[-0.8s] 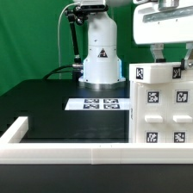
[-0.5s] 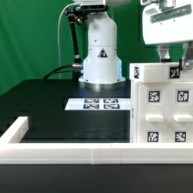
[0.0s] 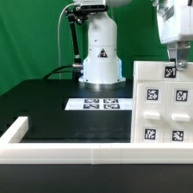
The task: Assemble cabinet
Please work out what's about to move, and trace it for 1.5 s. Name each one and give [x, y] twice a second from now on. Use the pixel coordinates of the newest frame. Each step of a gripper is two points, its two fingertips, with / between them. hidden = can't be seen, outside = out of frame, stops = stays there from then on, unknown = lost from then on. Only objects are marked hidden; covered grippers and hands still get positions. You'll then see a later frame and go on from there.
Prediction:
white cabinet body with doors: [165, 112] [162, 109] [162, 107] [153, 112]
white cabinet top: [169, 71] [168, 69] [169, 68] [155, 72]
gripper: [175, 68]/[180, 69] [184, 66]/[180, 69] [188, 66]/[181, 69] [188, 66]/[181, 70]

